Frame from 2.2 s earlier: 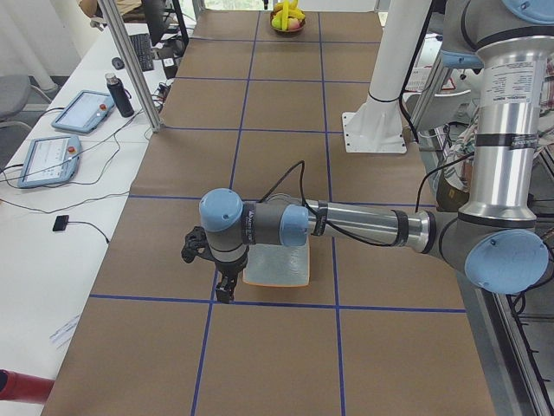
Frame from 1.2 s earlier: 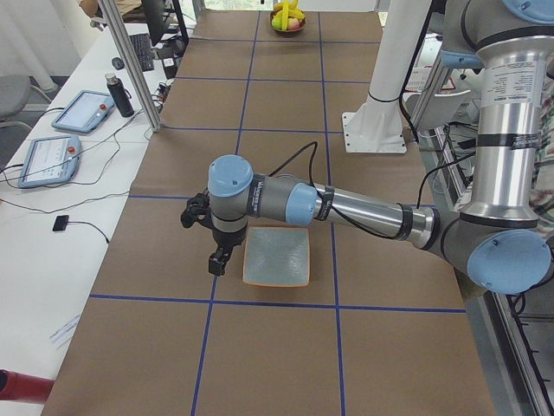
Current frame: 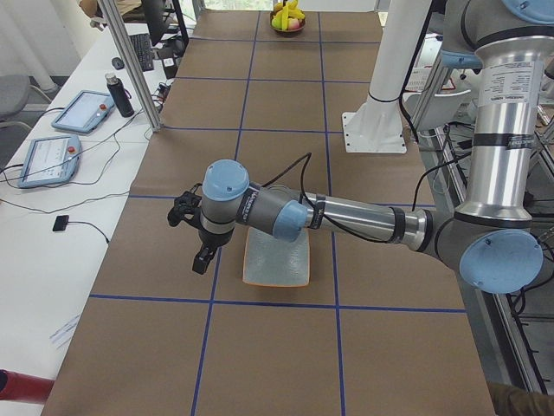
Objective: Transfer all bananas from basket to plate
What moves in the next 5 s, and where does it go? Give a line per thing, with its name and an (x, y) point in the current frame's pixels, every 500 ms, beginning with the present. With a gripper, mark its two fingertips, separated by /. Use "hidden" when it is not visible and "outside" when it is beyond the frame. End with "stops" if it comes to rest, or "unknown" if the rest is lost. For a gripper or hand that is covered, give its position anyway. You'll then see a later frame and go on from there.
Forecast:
straight yellow banana: (286, 15) (286, 15) (286, 15) (285, 15) (284, 14) (277, 10) (270, 5) (258, 2) (247, 7) (239, 17) (234, 29)
robot's left gripper: (202, 270)/(218, 243) (203, 270)/(220, 243) (204, 270)/(220, 243) (205, 271)/(221, 244) (206, 271)/(222, 245) (206, 271)/(222, 244) (206, 271)/(222, 244) (206, 271)/(222, 244) (204, 261)/(221, 235) (188, 229)/(206, 204) (182, 185)/(200, 164)
robot's right gripper: (286, 6)/(275, 1) (295, 8)/(283, 4) (293, 7)/(285, 4) (292, 7)/(285, 5) (289, 6)/(283, 4) (285, 3)/(279, 1) outside outside outside (248, 11)/(245, 8) (242, 28)/(240, 24)

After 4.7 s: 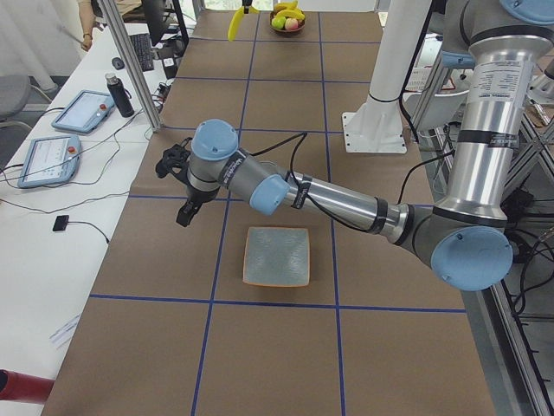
straight yellow banana: (236, 21) (232, 33) (229, 46) (230, 57) (231, 65) (231, 72) (232, 79) (232, 81) (231, 82) (229, 84) (227, 87)
robot's left gripper: (184, 213)/(203, 190) (185, 170)/(200, 149) (206, 139)/(213, 116) (223, 115)/(220, 92) (225, 103)/(214, 83) (227, 97)/(214, 78) (230, 97)/(217, 78) (238, 98)/(225, 79) (241, 97)/(229, 79) (238, 93)/(232, 84) (235, 93)/(229, 84)
robot's right gripper: (245, 17)/(243, 14) (240, 32)/(239, 29) (238, 45)/(237, 41) (239, 58)/(237, 53) (244, 70)/(240, 63) (250, 78)/(245, 71) (251, 79)/(247, 72) (251, 78)/(246, 71) (251, 77)/(246, 70) (252, 78)/(247, 72) (256, 80)/(248, 69)

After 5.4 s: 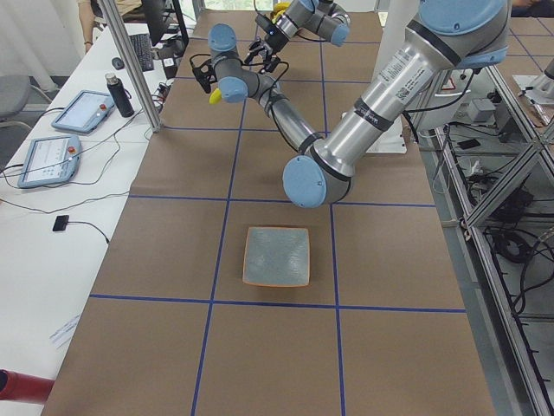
straight yellow banana: (225, 88) (222, 106) (234, 125) (248, 143) (257, 172) (265, 205) (273, 237) (266, 250) (258, 252) (269, 251) (276, 250)
robot's left gripper: (229, 96)/(224, 87) (224, 112)/(219, 103) (239, 137)/(234, 128) (255, 157)/(251, 147) (271, 190)/(269, 179) (281, 226)/(280, 214) (276, 247)/(276, 235) (268, 251)/(268, 239) (264, 253)/(264, 237) (262, 255)/(264, 229) (253, 245)/(256, 218)
robot's right gripper: (256, 77)/(246, 64) (246, 68)/(237, 57) (239, 52)/(233, 44) (236, 39)/(231, 30) (240, 25)/(233, 16) (243, 18)/(235, 10) (244, 14)/(235, 6) (244, 14)/(235, 6) (244, 14)/(235, 6) (244, 14)/(235, 6) (247, 9)/(240, 1)

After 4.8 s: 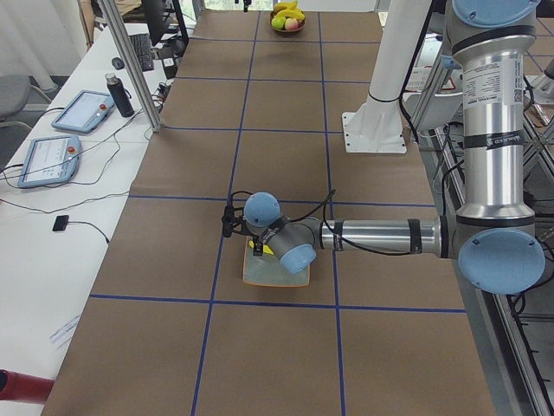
robot's left gripper: (258, 248)/(260, 221) (241, 244)/(249, 218) (232, 243)/(242, 217) (232, 242)/(241, 216) (231, 242)/(241, 216) stops
robot's right gripper: (246, 12)/(237, 4) (252, 2)/outside outside (283, 6)/outside (287, 12)/(281, 5) (287, 15)/(282, 9) (288, 15)/(283, 9) (288, 17)/(284, 13) (286, 17)/(283, 13) (281, 14)/(278, 11) (270, 3)/outside

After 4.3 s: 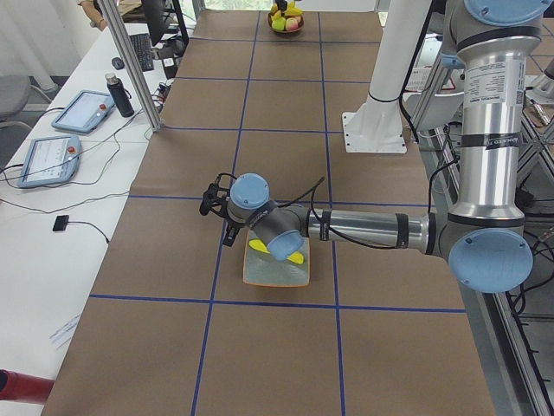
curved yellow banana: (288, 12) hidden hidden hidden hidden (241, 42) (241, 57) (245, 69) (250, 76) (255, 81) (257, 84)
robot's left gripper: (228, 239)/(238, 213) (228, 239)/(239, 213) (228, 238)/(238, 212) (223, 229)/(234, 204) (210, 194)/(223, 171) (210, 153)/(220, 130) (226, 124)/(235, 102) (242, 109)/(253, 88) (258, 101)/(271, 82) (261, 99)/(274, 80) (265, 97)/(276, 82)
robot's right gripper: (284, 16)/(281, 13) (276, 9)/(273, 5) outside outside (241, 16)/(242, 13) (235, 38)/(237, 36) (232, 56)/(236, 55) (236, 66)/(240, 66) (243, 72)/(246, 72) (249, 75)/(253, 76) (251, 76)/(254, 77)

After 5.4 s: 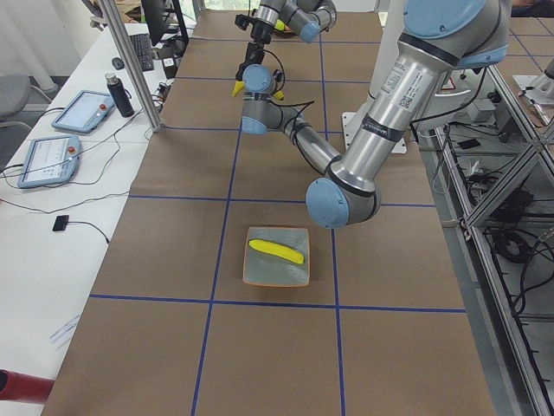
curved yellow banana: (259, 86) (247, 118) (235, 151) (235, 196) (244, 223) (252, 249) (261, 253) (270, 257) stops
robot's left gripper: (269, 95)/(275, 88) (267, 113)/(272, 106) (251, 158)/(255, 149) (252, 202)/(256, 193) (263, 241)/(268, 232) (268, 260)/(273, 251) (267, 270)/(281, 249) (255, 255)/(271, 234) (243, 240)/(260, 220) (239, 235)/(257, 215) (239, 235)/(257, 215)
robot's right gripper: (247, 75)/(250, 77) (239, 67)/(246, 70) (233, 62)/(240, 61) (237, 54)/(242, 47) (242, 37)/(245, 29) (244, 31)/(245, 23) (244, 30)/(245, 22) (244, 26)/(245, 18) (246, 16)/(245, 8) (255, 8)/(252, 1) (270, 6)/outside

